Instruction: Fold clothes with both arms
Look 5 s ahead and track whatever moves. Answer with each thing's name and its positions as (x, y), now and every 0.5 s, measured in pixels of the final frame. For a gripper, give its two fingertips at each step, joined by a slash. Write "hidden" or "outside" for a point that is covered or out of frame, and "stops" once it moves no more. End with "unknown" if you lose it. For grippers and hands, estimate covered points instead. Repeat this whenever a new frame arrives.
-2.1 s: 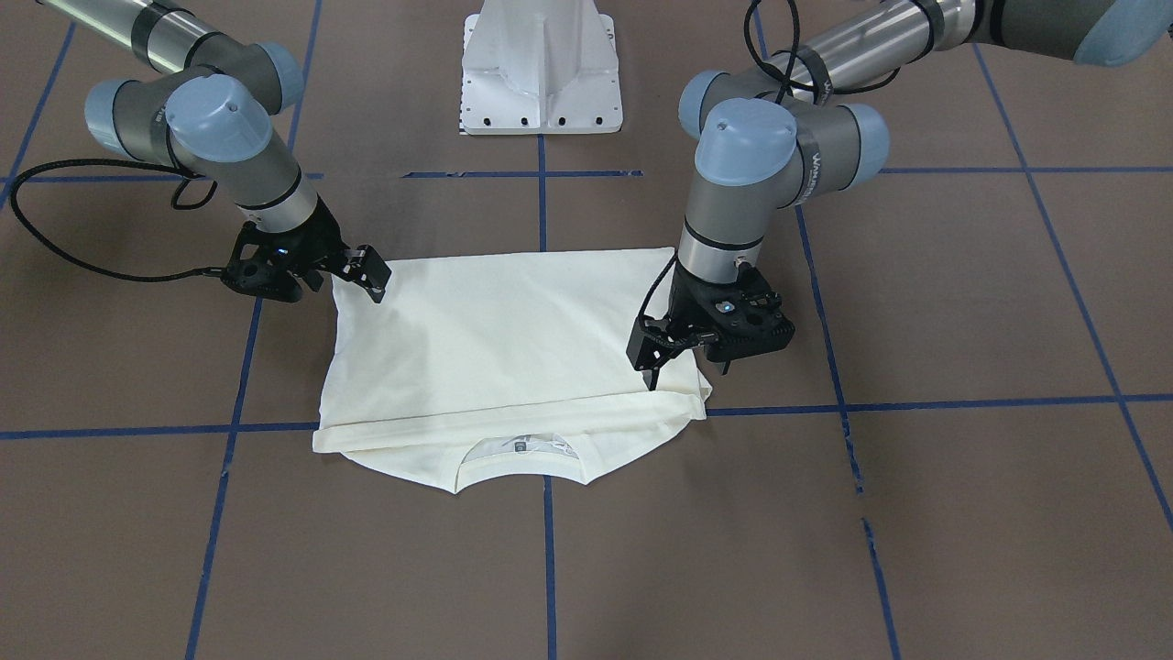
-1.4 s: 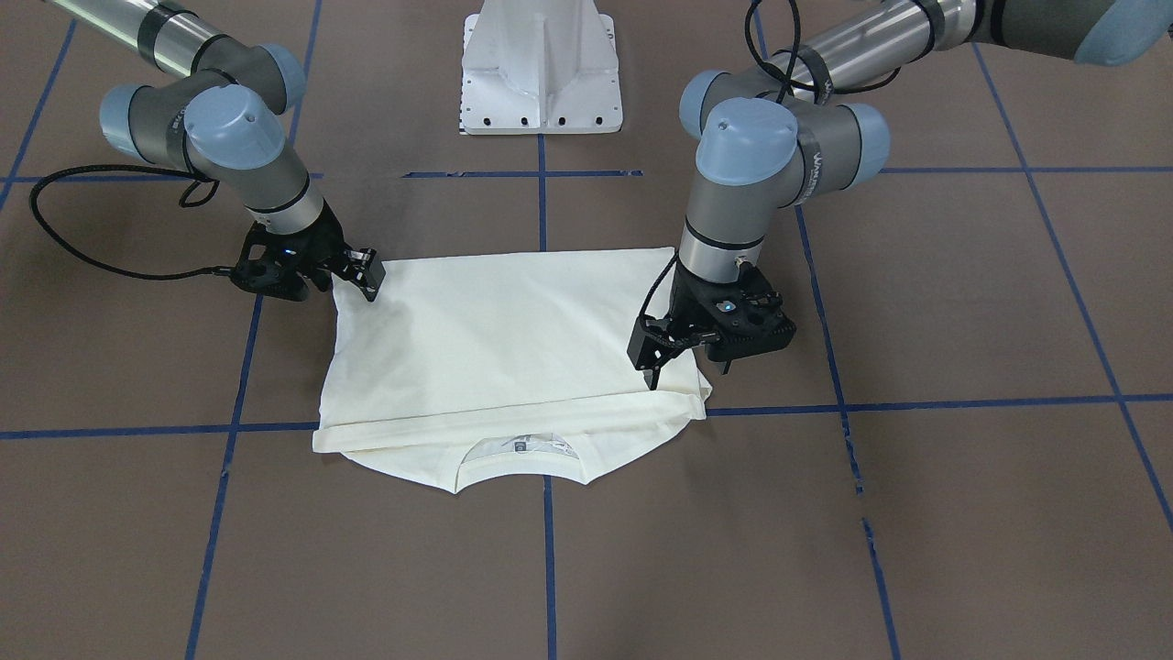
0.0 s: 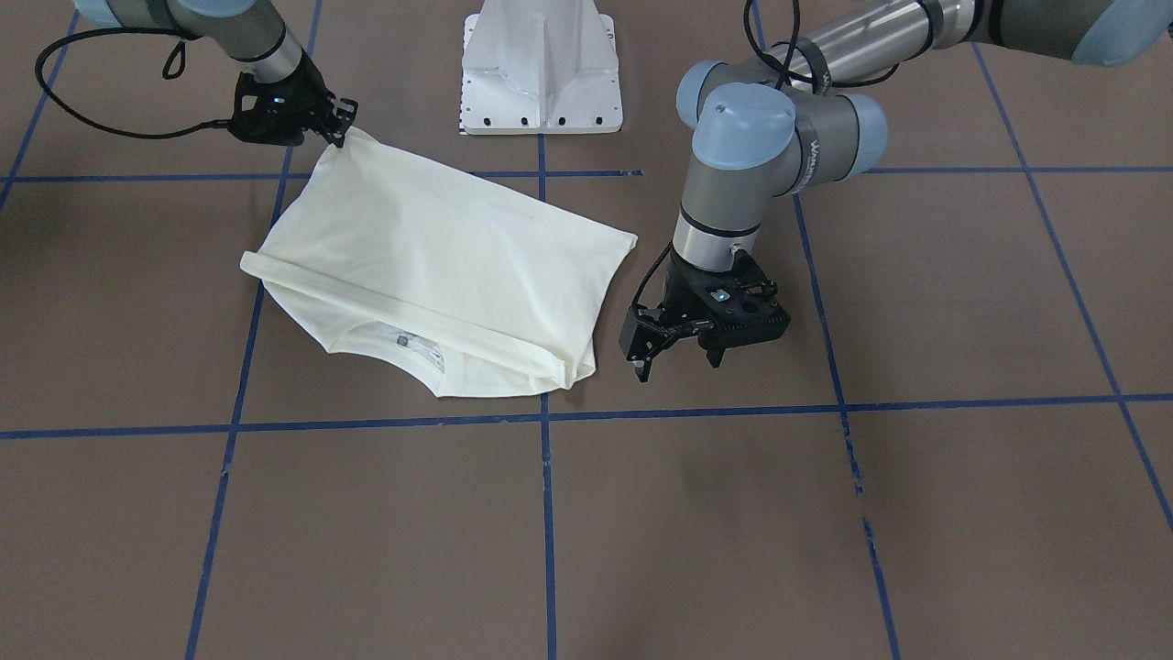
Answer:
white T-shirt: (440, 273) (436, 267) (433, 262) (431, 259) (431, 259) (431, 259) (452, 271) (485, 292) (518, 312) (530, 335) (537, 356)
robot's left gripper: (709, 364)/(643, 376) (691, 335)/(626, 344) (647, 254)/(595, 265) (626, 219)/(588, 232) (624, 219)/(593, 230) (624, 227)/(599, 237) (616, 234)/(612, 236) (646, 273)/(645, 273) (679, 374)/(678, 375) (663, 457)/(661, 458) (651, 500)/(650, 501)
robot's right gripper: (341, 133)/(339, 133) (368, 119)/(340, 115) (390, 162)/(337, 155) (388, 179)/(336, 173) (385, 181)/(334, 174) (385, 182)/(333, 175) (384, 183)/(332, 176) (383, 183)/(331, 176) (377, 189)/(326, 182) stops

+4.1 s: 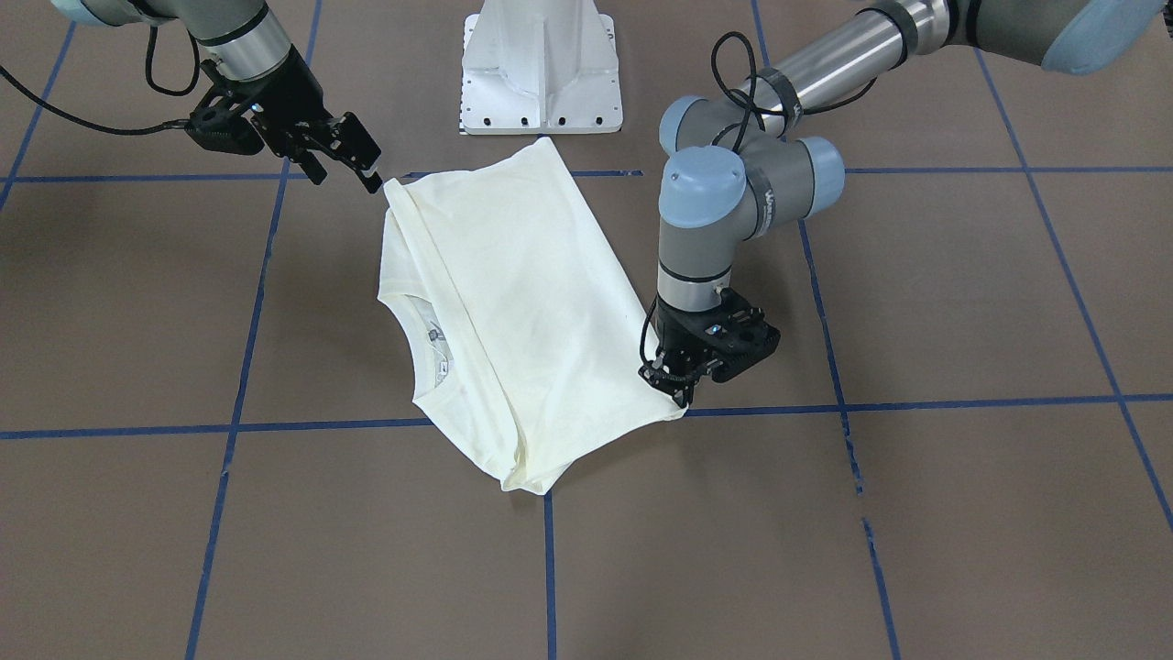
white T-shirt: (524, 315) (532, 339) (538, 356) stops
robot's left gripper: (681, 395)/(680, 396) (654, 468)/(653, 469) (653, 502)/(651, 503) (670, 505)/(646, 513) (701, 447)/(634, 462) (739, 340)/(668, 341) (753, 310)/(683, 308) stops
robot's right gripper: (376, 191)/(325, 183) (374, 198)/(322, 188) (375, 198)/(324, 189) (375, 204)/(323, 194) (409, 220)/(351, 208) (459, 215)/(398, 206) (482, 198)/(422, 198) (478, 203)/(419, 206) stops

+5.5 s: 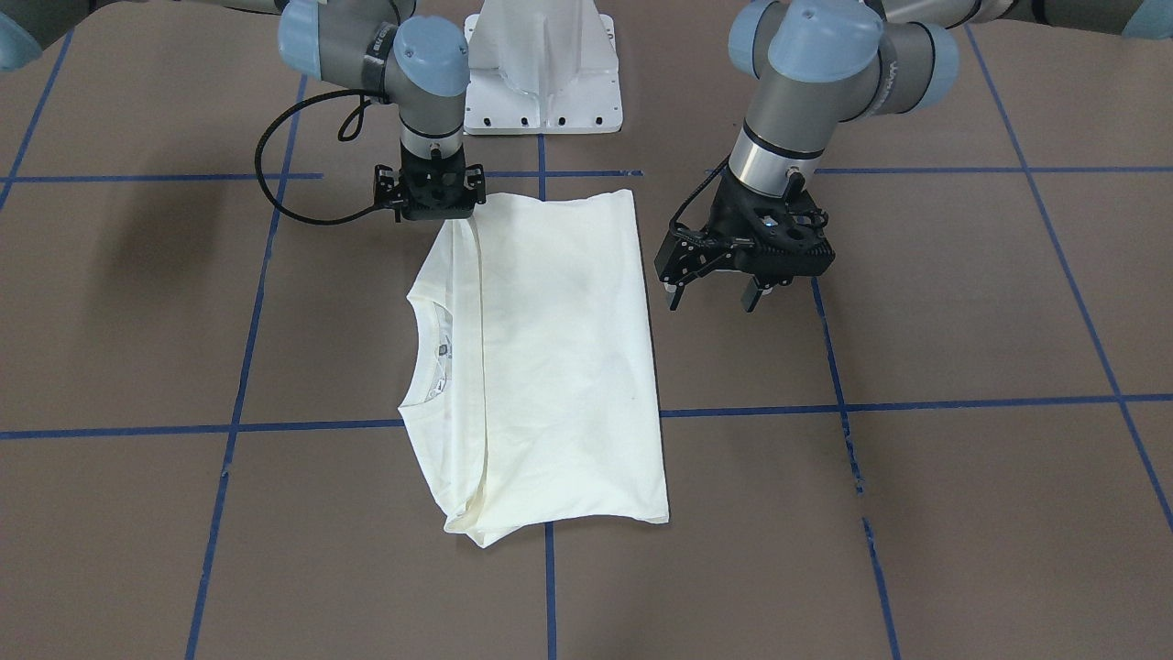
robot's left gripper: (743, 308)/(674, 306) (736, 305)/(667, 302) (736, 305)/(666, 301) (716, 294)/(650, 292) (653, 233)/(599, 242) (643, 208)/(598, 223) (641, 202)/(600, 216) (637, 202)/(605, 214) (622, 205)/(617, 207) (614, 177)/(611, 177) (608, 170)/(605, 170)
robot's right gripper: (459, 217)/(400, 219) (422, 223)/(361, 222) (419, 230)/(356, 229) (448, 240)/(381, 243) (444, 211)/(373, 217) (435, 209)/(366, 217) (438, 208)/(370, 215) (438, 209)/(371, 214) (436, 210)/(369, 215) (442, 207)/(377, 206) (470, 193)/(414, 178)

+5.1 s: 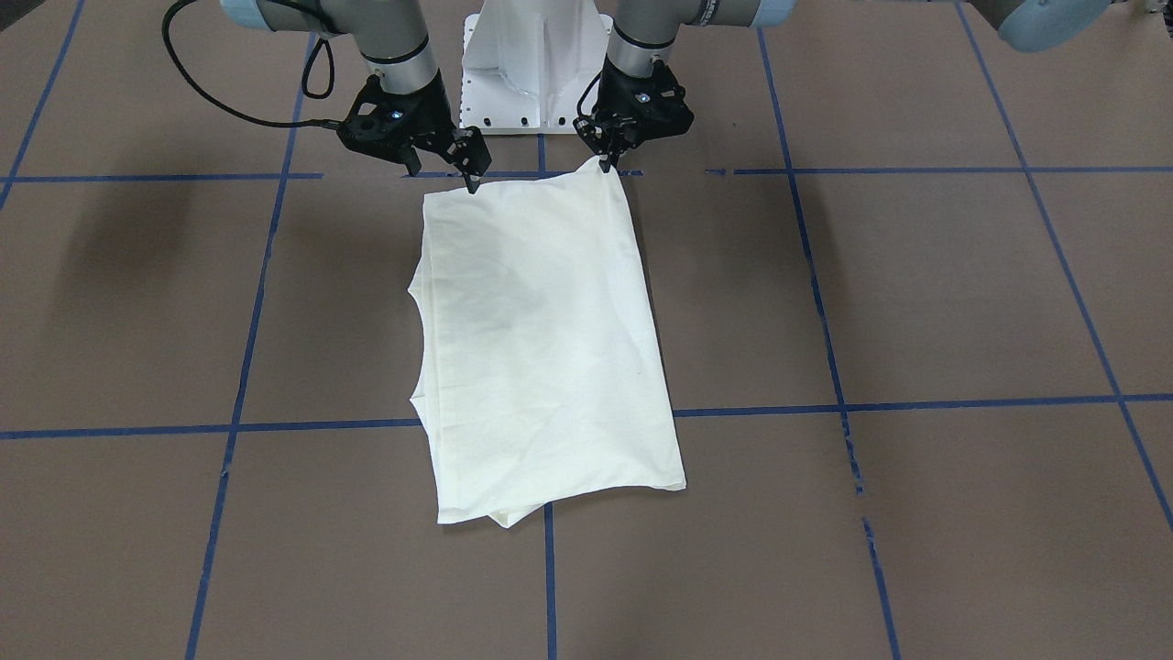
white T-shirt: (543, 345) (543, 345) (543, 345) (543, 345) (543, 345) (543, 345) (543, 345) (543, 345) (543, 319) (544, 281) (543, 304)
robot's left gripper: (608, 170)/(605, 171) (607, 172)/(605, 172) (607, 173)/(605, 174) (607, 175)/(605, 175) (606, 174)/(603, 174) (605, 174)/(602, 174) (605, 174)/(603, 175) (603, 172)/(600, 172) (599, 152)/(596, 153) (598, 108)/(596, 108) (600, 125)/(598, 125)
robot's right gripper: (473, 191)/(419, 175) (474, 198)/(425, 178) (478, 206)/(429, 185) (482, 211)/(433, 190) (480, 215)/(432, 193) (477, 215)/(435, 196) (465, 210)/(458, 207) (474, 206)/(473, 205) (485, 164)/(483, 164) (482, 132)/(480, 132) (470, 169)/(469, 168)

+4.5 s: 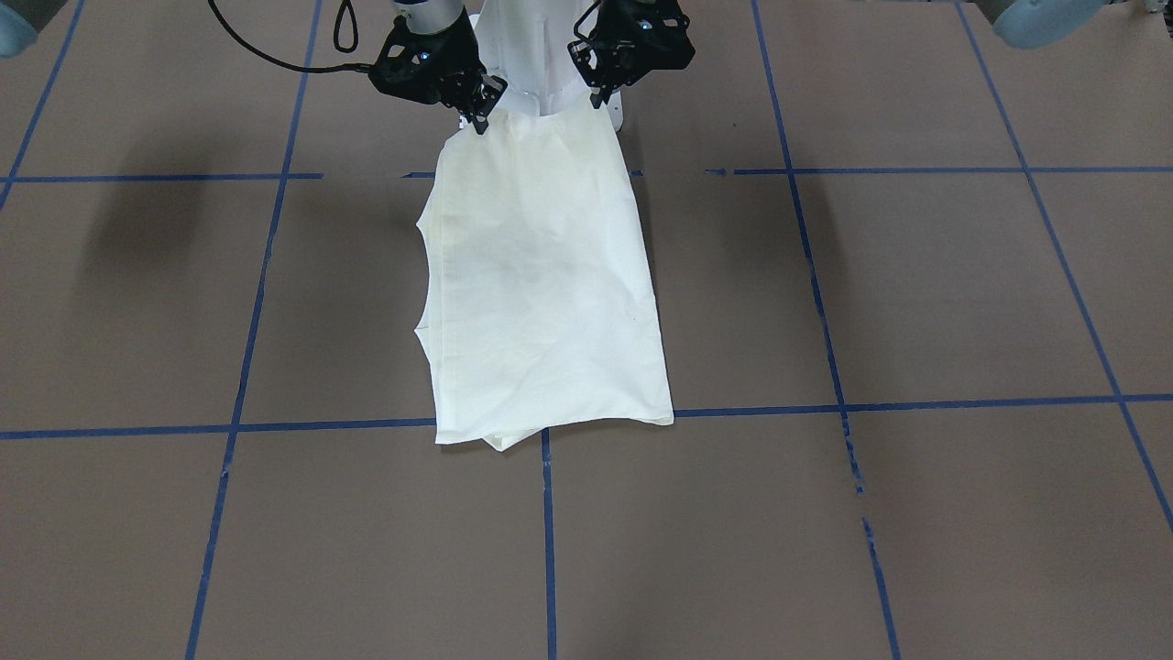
white T-shirt: (544, 280) (543, 305) (541, 330) (542, 355) (544, 373) (541, 376) stops
robot's left gripper: (598, 108)/(596, 108) (601, 127)/(598, 127) (607, 239)/(604, 239) (636, 310)/(633, 311) (634, 336)/(632, 336) (644, 378)/(639, 379) (685, 414)/(650, 423) (690, 380)/(633, 383) (655, 341)/(603, 336) (649, 351)/(603, 341) (628, 343)/(586, 330)
robot's right gripper: (482, 132)/(480, 132) (470, 171)/(468, 170) (460, 271)/(459, 271) (456, 347)/(454, 346) (474, 398)/(471, 396) (485, 430)/(462, 414) (472, 457)/(415, 424) (399, 467)/(332, 436) (306, 458)/(228, 432) (270, 457)/(188, 432) (268, 455)/(187, 430)

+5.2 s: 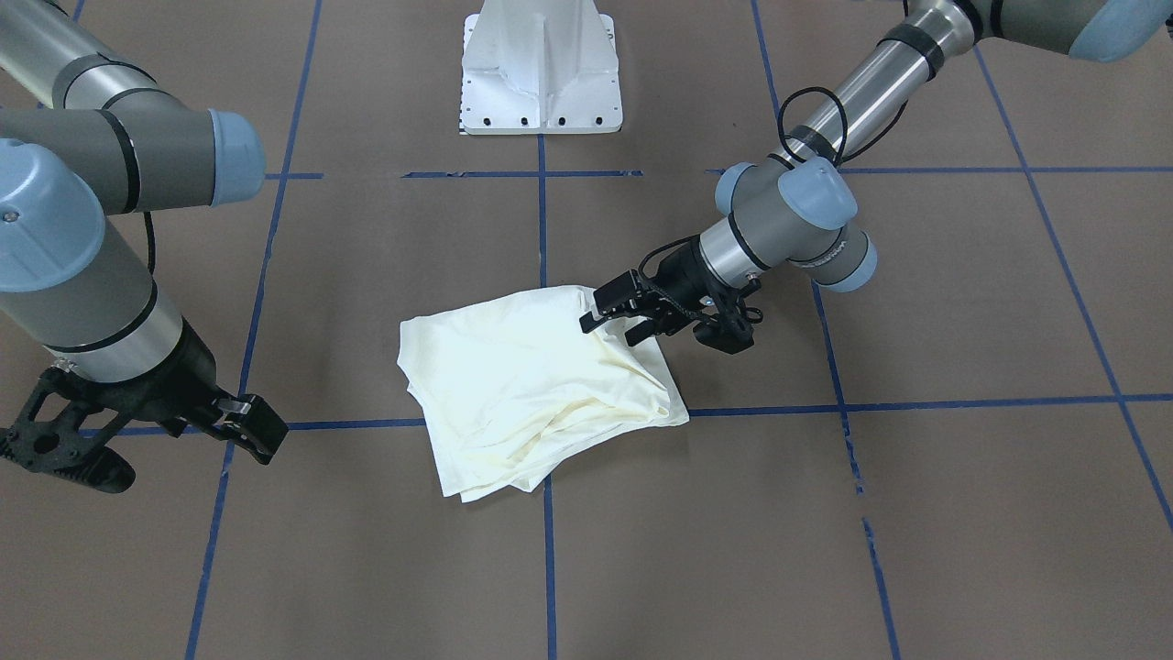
white T-shirt: (535, 379) (535, 378) (528, 365) stops
robot's left gripper: (612, 334)/(570, 319) (584, 312)/(541, 298) (569, 266)/(528, 251) (574, 226)/(530, 210) (655, 256)/(602, 234) (879, 333)/(801, 309) outside/(1144, 337) outside outside outside outside
robot's right gripper: (268, 455)/(186, 430) (264, 455)/(183, 430) (256, 455)/(176, 430) (242, 452)/(161, 427) (180, 446)/(92, 429) (22, 419)/outside outside outside outside outside outside

